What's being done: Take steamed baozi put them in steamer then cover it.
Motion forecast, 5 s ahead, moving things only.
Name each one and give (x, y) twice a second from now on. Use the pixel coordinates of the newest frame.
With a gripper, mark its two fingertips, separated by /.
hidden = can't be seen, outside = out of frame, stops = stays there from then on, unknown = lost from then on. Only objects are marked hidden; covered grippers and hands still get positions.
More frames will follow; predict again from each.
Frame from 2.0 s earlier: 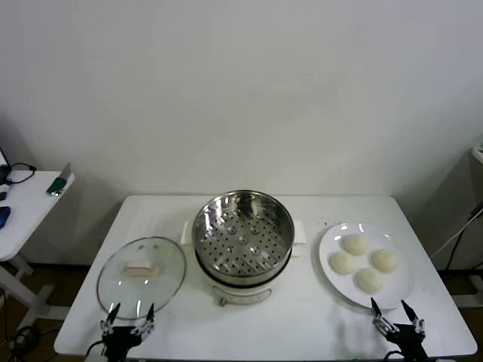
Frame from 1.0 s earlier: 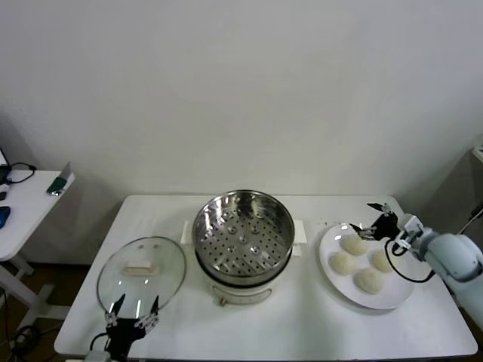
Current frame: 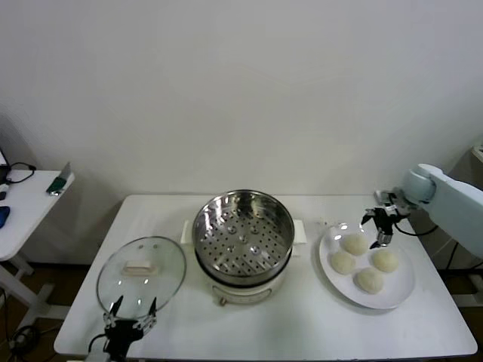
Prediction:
white baozi: (355, 244) (353, 244) (352, 243) (344, 229) (316, 193) (276, 205) (243, 215) stops
robot's left gripper: (122, 295)/(154, 296) (121, 297)/(153, 297) (120, 297)/(153, 298) (121, 297)/(153, 298) (124, 294)/(156, 295) (121, 291)/(154, 293) (121, 291)/(154, 293) (120, 291)/(153, 293) (123, 291)/(156, 293) (126, 286)/(159, 288) (128, 286)/(161, 287)
robot's right gripper: (361, 225)/(369, 249) (355, 232)/(363, 254) (356, 236)/(362, 253) (347, 217)/(355, 233) (290, 168)/(307, 183) (241, 199)/(262, 205) (235, 213)/(255, 216) (233, 213)/(258, 216) (263, 191)/(290, 203) (341, 208)/(357, 234) (357, 243)/(365, 271)

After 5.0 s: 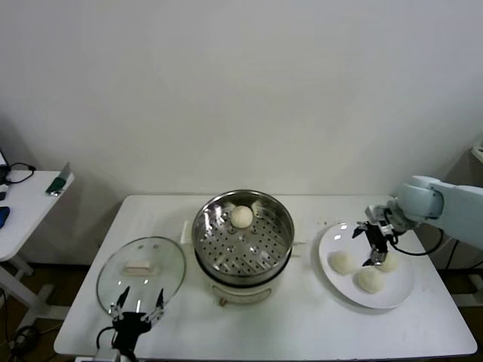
white baozi: (343, 262) (343, 262) (341, 261) (339, 250) (307, 243) (269, 237) (230, 231) (221, 237) stops
robot's right gripper: (357, 243)/(365, 271) (350, 250)/(355, 276) (343, 251)/(346, 273) (340, 242)/(344, 262) (307, 187)/(311, 209) (243, 199)/(247, 223) (228, 218)/(231, 241) (225, 223)/(228, 250) (257, 204)/(262, 231) (349, 226)/(359, 255) (374, 257)/(385, 286)

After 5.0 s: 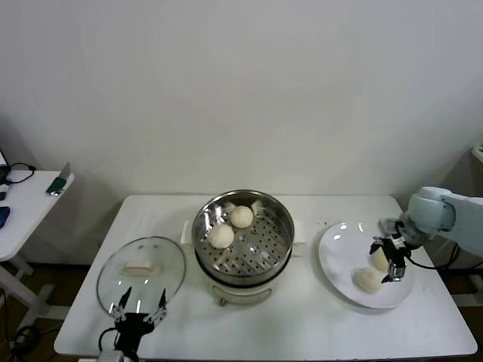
white baozi: (370, 281) (370, 280) (366, 271) (342, 239) (285, 241) (251, 254) (243, 260) stops
robot's right gripper: (374, 257)/(385, 286) (370, 266)/(378, 294) (367, 267)/(374, 290) (329, 209)/(344, 231) (262, 223)/(289, 236) (238, 254)/(265, 258) (234, 258)/(259, 262) (236, 238)/(266, 245) (306, 190)/(330, 211) (375, 209)/(390, 235) (386, 233)/(398, 259)

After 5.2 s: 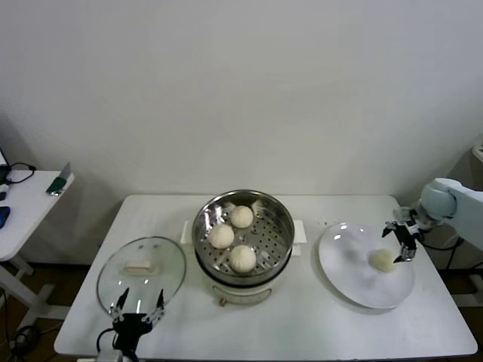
white baozi: (385, 260) (385, 260) (382, 256) (370, 237) (331, 206) (286, 208) (270, 226) (268, 235) stops
robot's left gripper: (128, 287)/(161, 287) (128, 288)/(161, 288) (129, 288)/(162, 288) (130, 287)/(163, 287) (130, 284)/(163, 285) (128, 282)/(162, 283) (126, 282)/(160, 284) (126, 282)/(160, 282) (125, 280)/(159, 281) (118, 269)/(153, 270) (115, 257)/(151, 259)
robot's right gripper: (386, 239)/(397, 264) (385, 247)/(393, 270) (385, 248)/(391, 268) (374, 235)/(380, 252) (333, 187)/(341, 205) (279, 195)/(288, 215) (273, 221)/(279, 240) (270, 219)/(276, 242) (263, 190)/(266, 217) (289, 142)/(273, 164) (347, 158)/(322, 171)

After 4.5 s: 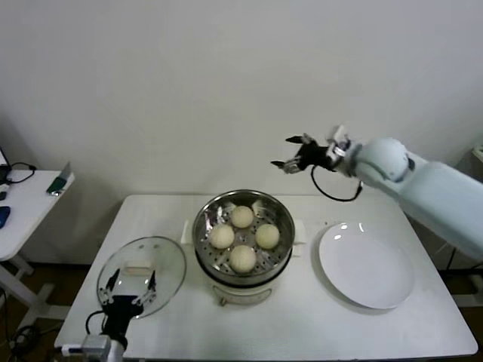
glass lid with white handle: (141, 278) (141, 278) (141, 278) (141, 278) (141, 278) (141, 278) (141, 278) (140, 278) (123, 254) (139, 232) (167, 221)
robot's left gripper: (118, 269)/(153, 270) (115, 257)/(151, 259) (94, 242)/(128, 251) (113, 256)/(129, 270) (125, 261)/(134, 276) (130, 251)/(137, 266) (133, 254)/(136, 261) (134, 258)/(135, 259) (115, 238)/(117, 239) (105, 196)/(107, 197) (152, 194)/(154, 196)
robot's right gripper: (289, 142)/(273, 164) (347, 158)/(322, 171) (379, 251)/(350, 256) (385, 281)/(354, 283) (391, 294)/(359, 294) (392, 302)/(359, 301) (389, 306)/(356, 305) (390, 307)/(357, 306) (396, 303)/(362, 303) (394, 301)/(360, 302) (386, 298)/(352, 300)

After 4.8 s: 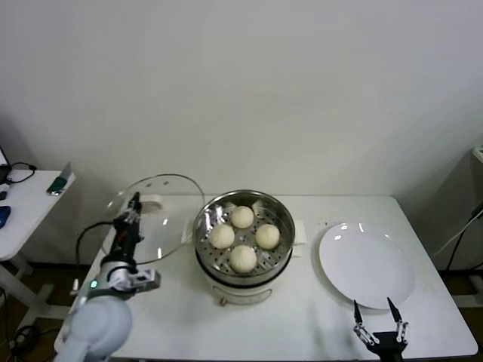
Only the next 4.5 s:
glass lid with white handle: (152, 219) (188, 223) (224, 227) (246, 230) (245, 232) stops
robot's left gripper: (133, 192)/(134, 194) (181, 194)/(182, 196) (227, 198)/(227, 200) (241, 204)/(242, 206) (238, 206)/(238, 207) (241, 207)/(241, 209) (244, 205)/(245, 216) (236, 200)/(246, 223) (173, 205)/(202, 223) (116, 241)/(150, 246)
robot's right gripper: (389, 299)/(355, 300) (384, 298)/(351, 300) (390, 299)/(356, 300) (392, 300)/(358, 301) (393, 300)/(359, 301) (394, 299)/(359, 299) (392, 297)/(358, 298) (391, 301)/(357, 301) (397, 293)/(363, 292) (395, 288)/(362, 287)

